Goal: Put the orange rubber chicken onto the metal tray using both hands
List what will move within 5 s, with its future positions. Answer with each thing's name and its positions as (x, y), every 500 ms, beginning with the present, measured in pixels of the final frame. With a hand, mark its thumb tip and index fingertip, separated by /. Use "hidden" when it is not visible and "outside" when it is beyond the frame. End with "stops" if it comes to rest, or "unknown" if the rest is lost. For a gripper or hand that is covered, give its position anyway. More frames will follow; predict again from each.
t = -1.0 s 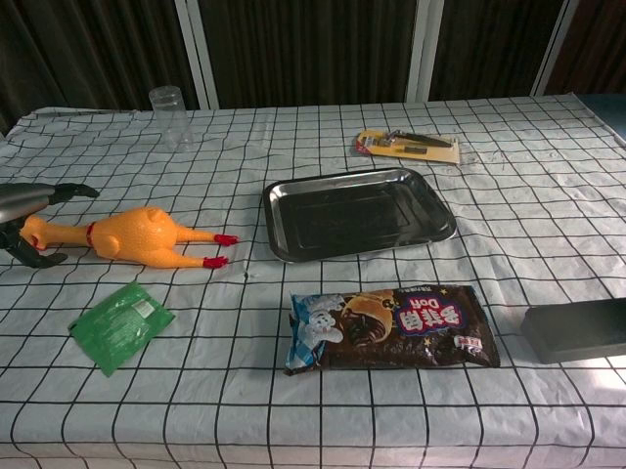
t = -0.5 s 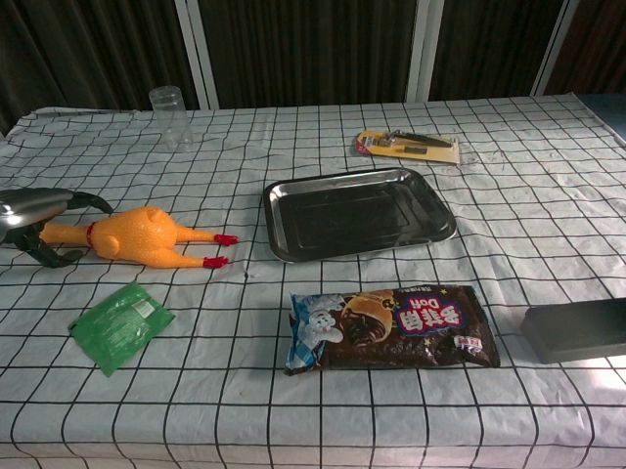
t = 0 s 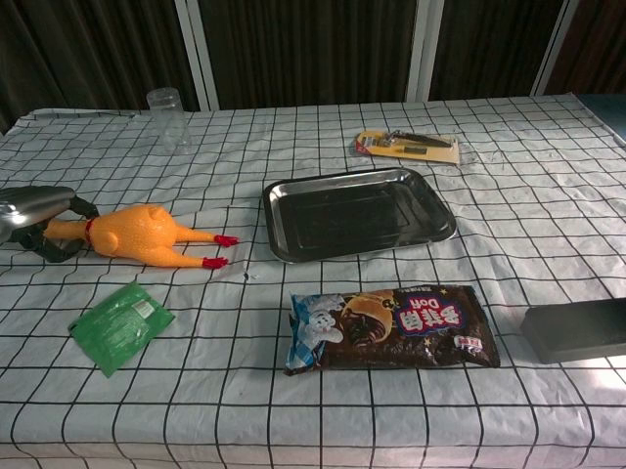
orange rubber chicken: (127, 235) (133, 180) (143, 163) (186, 168) (194, 163) (192, 159) (198, 163) (195, 168) (193, 176) (196, 174) (197, 171)
left robot hand: (82, 241)/(96, 218) (86, 193)/(97, 168) (92, 181)/(103, 155) (131, 181)/(143, 153) (136, 175)/(148, 147) (134, 172)/(146, 144) (140, 179)/(152, 150) (138, 186)/(150, 157) stops
right robot hand: outside outside (603, 173)/(556, 48) (386, 144)/(353, 50) (266, 198)/(243, 119) (236, 186)/(224, 114) (233, 180)/(227, 119) (236, 180)/(225, 105) (238, 188)/(223, 107) (234, 192)/(222, 132) (233, 183)/(223, 128)

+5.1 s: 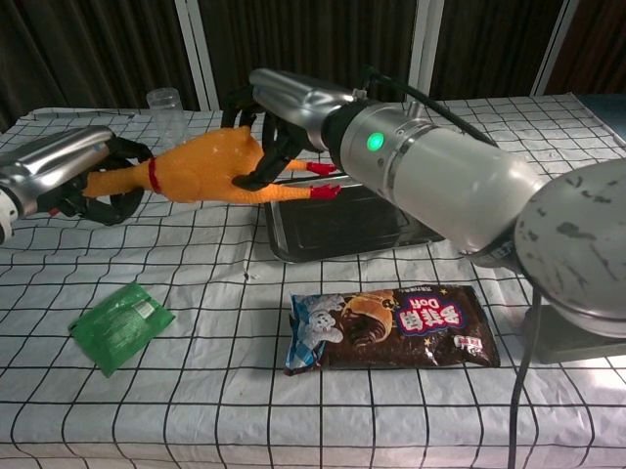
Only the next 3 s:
orange rubber chicken: (198, 170) (188, 177) (250, 181) (308, 179) (328, 200) (331, 212) (331, 214)
metal tray: (356, 213) (356, 213) (356, 213) (356, 213) (376, 206) stops
left robot hand: (141, 190)/(153, 160) (133, 191)/(144, 163) (202, 196)/(210, 170) (260, 195)/(266, 170) (287, 217)/(296, 165) (305, 216)/(313, 141) (127, 190)/(137, 101)
right robot hand: (233, 181)/(223, 127) (281, 164)/(254, 65) (424, 77)/(416, 0) (472, 48)/(469, 0) (516, 25)/(510, 0) (520, 29)/(514, 0) (562, 67)/(560, 0)

